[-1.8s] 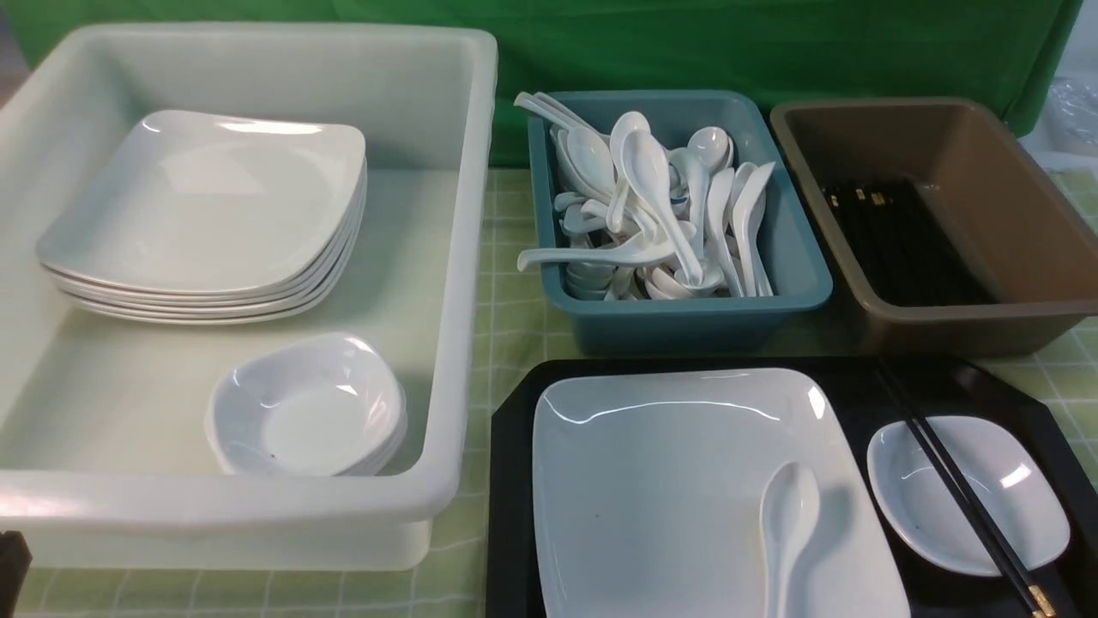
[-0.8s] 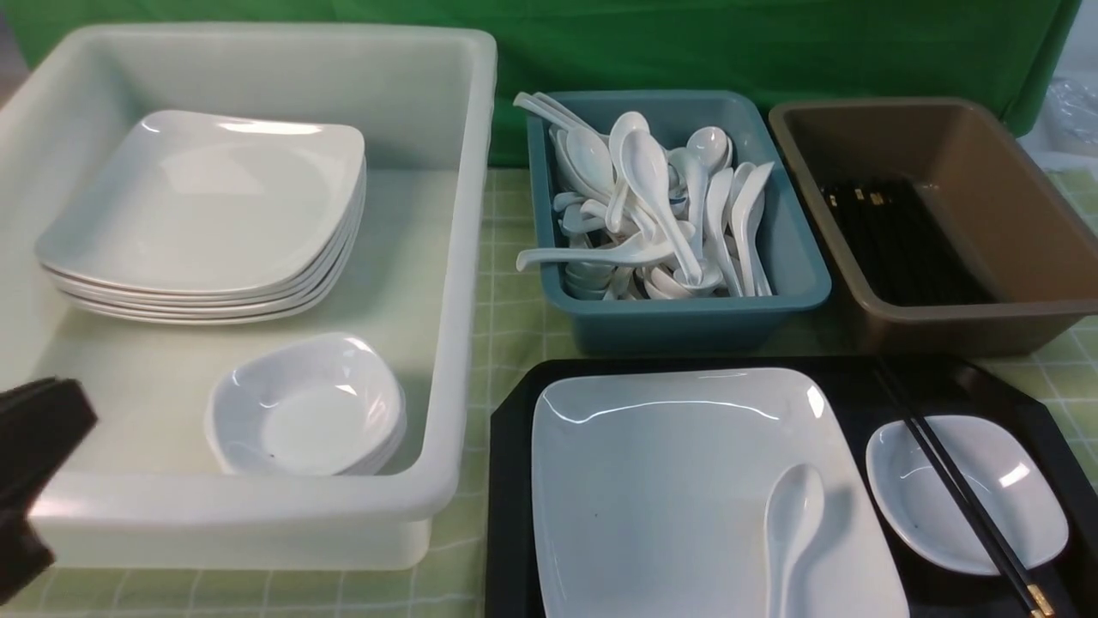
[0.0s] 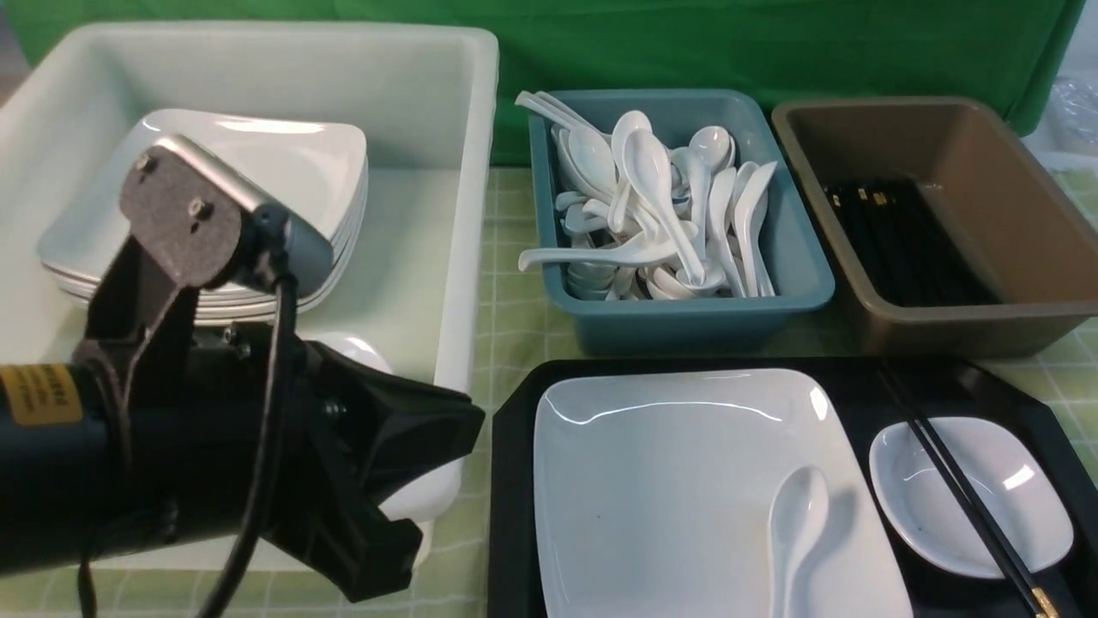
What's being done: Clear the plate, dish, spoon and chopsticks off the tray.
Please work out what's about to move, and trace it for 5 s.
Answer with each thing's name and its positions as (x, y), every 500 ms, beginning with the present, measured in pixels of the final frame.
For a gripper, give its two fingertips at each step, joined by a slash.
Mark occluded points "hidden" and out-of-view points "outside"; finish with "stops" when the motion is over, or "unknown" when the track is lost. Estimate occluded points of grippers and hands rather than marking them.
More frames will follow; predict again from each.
black chopsticks: (964, 493) (964, 493) (964, 493) (973, 493) (938, 314) (937, 200) (943, 213) (947, 240) stops
white soup spoon: (791, 541) (791, 541) (791, 541) (791, 541) (791, 541) (791, 541) (791, 541) (773, 539) (749, 535) (757, 189) (719, 163)
robot's left gripper: (464, 419)/(467, 421) (450, 393)/(453, 396) (386, 392)/(389, 396) (384, 404)/(387, 408) (344, 236)/(348, 239) (338, 217)/(341, 220) (351, 285)/(354, 288) (352, 313)/(355, 317) (352, 313)/(355, 317) (348, 296)/(352, 300) (347, 302)/(351, 306)
robot's right gripper: outside (1058, 510)/outside (939, 499)/(997, 480) (955, 512)/(972, 505) (912, 307)/(928, 302) (940, 123)/(961, 126) (924, 185)/(964, 185) (755, 564)/(824, 562) (745, 537)/(768, 535) (756, 137)/(774, 139) (736, 113)/(799, 108)

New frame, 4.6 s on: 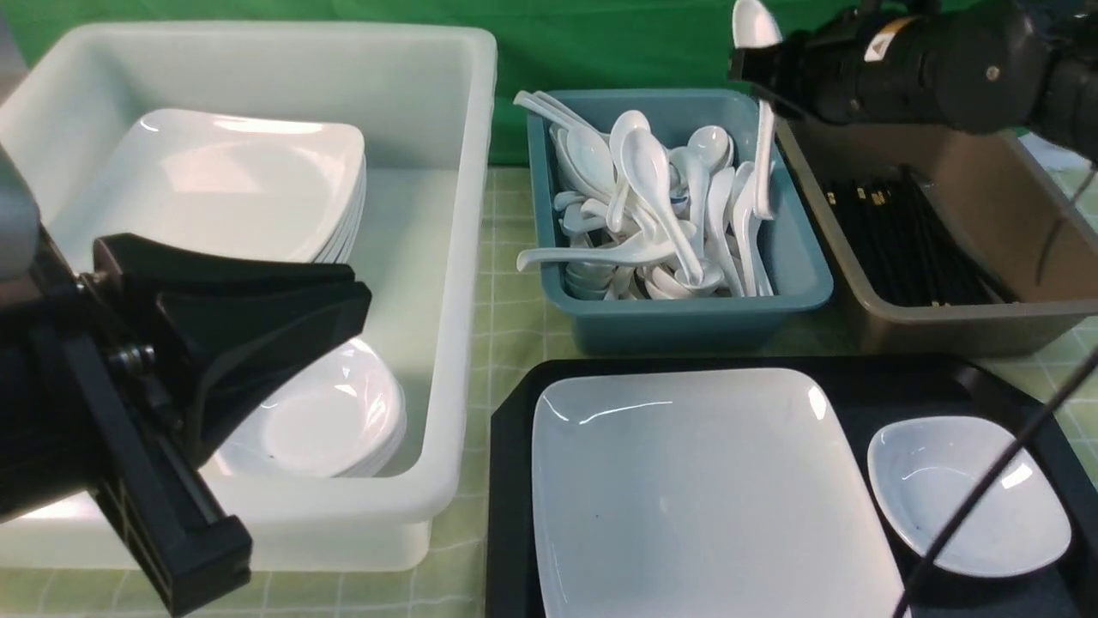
white soup spoon: (758, 103) (710, 177) (700, 192) (700, 192) (700, 192) hidden (700, 192) stops
small white dish: (966, 494) (966, 494) (966, 494) (974, 490) (944, 355) (292, 209) (281, 326) (293, 379) (299, 407) stops
robot's left gripper: (348, 296)/(352, 300) (349, 311)/(352, 315) (351, 330)/(354, 334) (351, 330)/(354, 334) (278, 327)/(281, 331) outside outside outside (419, 564)/(419, 570) outside (604, 612)/outside
robot's right gripper: (750, 80)/(768, 83) (775, 143)/(828, 132) (955, 574)/(988, 528) (920, 570)/(944, 535) (889, 383)/(895, 376) (273, 277)/(278, 266) (269, 392)/(281, 361) (291, 301)/(329, 238) (855, 441)/(870, 421) outside outside

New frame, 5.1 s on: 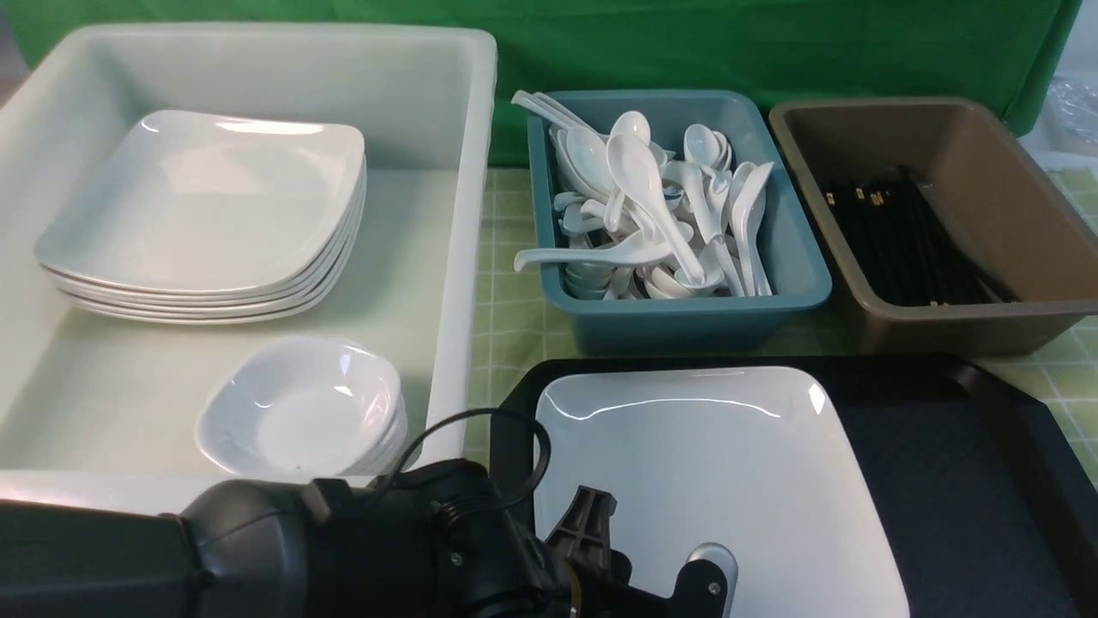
white square plate: (712, 505) (714, 493) (755, 572) (598, 362) (440, 152) (327, 106) (243, 169) (205, 196) stops
robot's left gripper: (604, 614)/outside outside outside outside (554, 200)/(556, 208) (245, 183)/(247, 188) (248, 225)/(251, 231) (219, 195)/(284, 264) (299, 166)/(318, 178) (232, 353)/(234, 354) (267, 477)/(268, 478)

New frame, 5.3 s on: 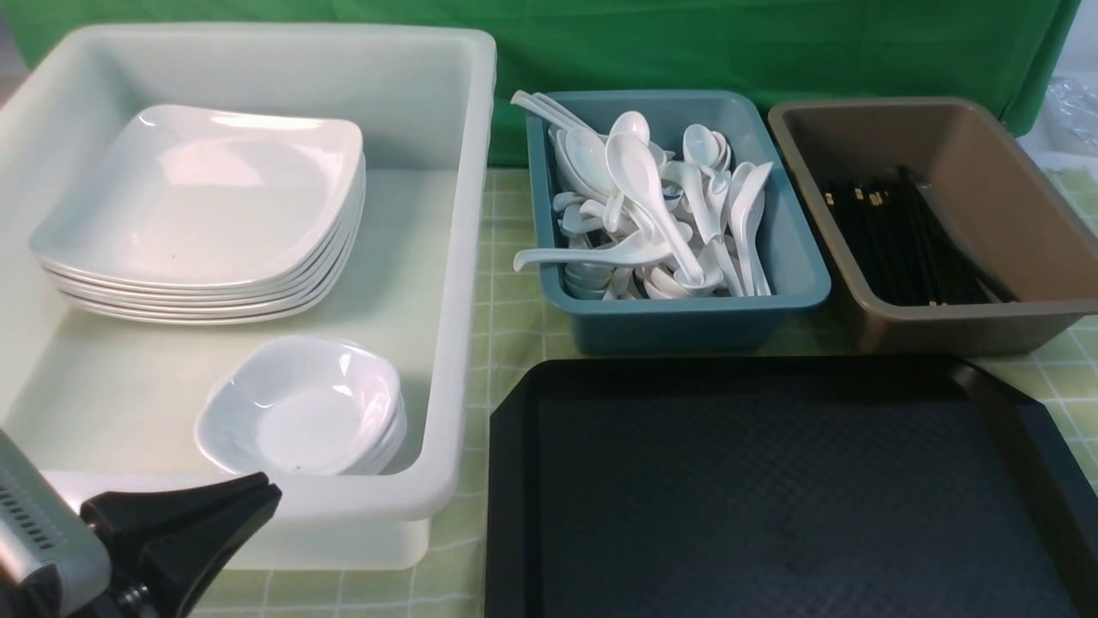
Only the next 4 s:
robot's left gripper: (269, 496)/(270, 497) (269, 495)/(270, 497) (269, 495)/(270, 497) (269, 495)/(270, 497) (133, 436)/(135, 437) outside stops

